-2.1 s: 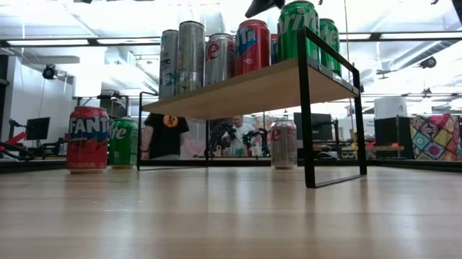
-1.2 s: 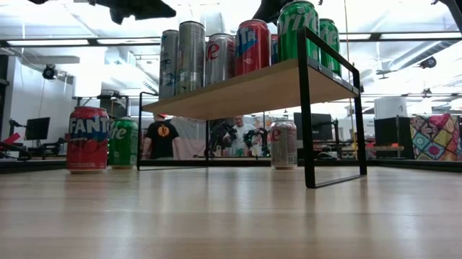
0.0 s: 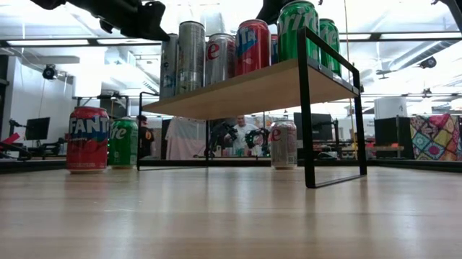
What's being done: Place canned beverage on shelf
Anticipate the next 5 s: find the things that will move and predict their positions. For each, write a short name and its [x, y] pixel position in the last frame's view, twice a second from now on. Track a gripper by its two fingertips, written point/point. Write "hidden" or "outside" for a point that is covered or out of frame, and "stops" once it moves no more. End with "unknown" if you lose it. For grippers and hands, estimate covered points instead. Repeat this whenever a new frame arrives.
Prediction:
robot's left gripper: [167, 38]/[167, 38] [168, 17]/[168, 17] [168, 7]/[168, 7] [168, 3]/[168, 3] outside outside stops
robot's right gripper: [252, 29]/[252, 29] [283, 58]/[283, 58] [289, 71]/[289, 71] [300, 87]/[300, 87] [309, 104]/[309, 104] [310, 105]/[310, 105] [309, 106]/[309, 106] [318, 120]/[318, 120] [318, 119]/[318, 119] [310, 121]/[310, 121] [303, 139]/[303, 139]

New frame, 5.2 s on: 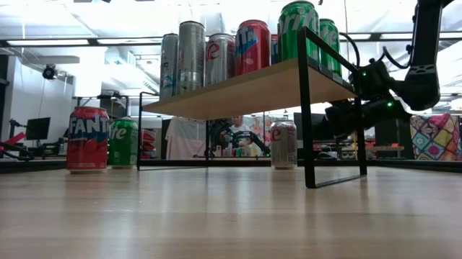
silver Diet Coke can: [284, 145] [284, 145] [284, 145] [283, 144] [282, 144] [282, 142] [291, 114] hidden hidden [290, 10] hidden
robot's right gripper: [302, 139]/[302, 139] [301, 140]/[304, 141] [297, 143]/[301, 141] [288, 147]/[293, 146] [279, 147]/[285, 147] [280, 146]/[284, 147] [287, 116]/[293, 116] [292, 82]/[300, 83] [293, 46]/[301, 48] outside/[290, 11] outside

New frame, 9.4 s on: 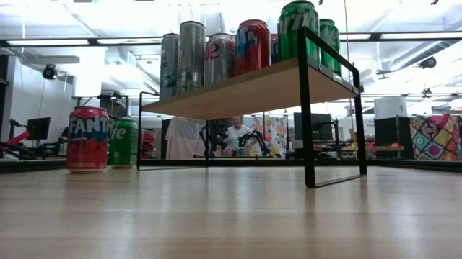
silver Diet Coke can: hidden hidden [222, 5] [216, 16] [210, 27] [207, 36] [207, 40] [207, 43] [208, 47] stops
robot's left gripper: outside outside outside [183, 1]/outside [194, 24]/[207, 9] [206, 33]/[221, 19] [205, 36]/[221, 28] [205, 39]/[221, 31] [204, 39]/[222, 29] [205, 42]/[222, 31] [207, 37]/[224, 28]

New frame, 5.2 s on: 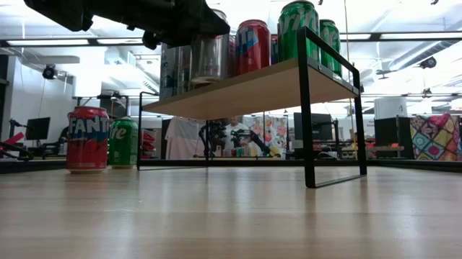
robot's left gripper: [207, 36]/[224, 27] [206, 35]/[225, 26] [201, 19]/[220, 11] outside outside [174, 15]/[174, 15] [195, 12]/[195, 12] [200, 28]/[200, 28] [195, 36]/[195, 36] [187, 9]/[187, 9] [172, 5]/[172, 5]
robot's right gripper: outside outside outside outside outside outside outside outside outside [229, 13]/[229, 13] [222, 36]/[222, 36]

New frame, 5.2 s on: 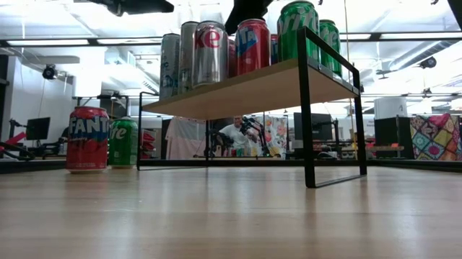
robot's left gripper: [171, 8]/[171, 8] [193, 20]/[193, 20] [202, 32]/[202, 32] [203, 38]/[203, 38] [197, 34]/[197, 34] [195, 25]/[195, 25] [187, 11]/[187, 11] [187, 11]/[187, 11] [187, 11]/[187, 11] outside outside
robot's right gripper: [224, 35]/[224, 35] [226, 39]/[226, 39] [230, 41]/[230, 41] [231, 42]/[231, 42] [232, 39]/[232, 39] [218, 38]/[218, 38] [221, 45]/[221, 45] [223, 43]/[223, 43] [226, 24]/[226, 24] [239, 24]/[239, 24] outside

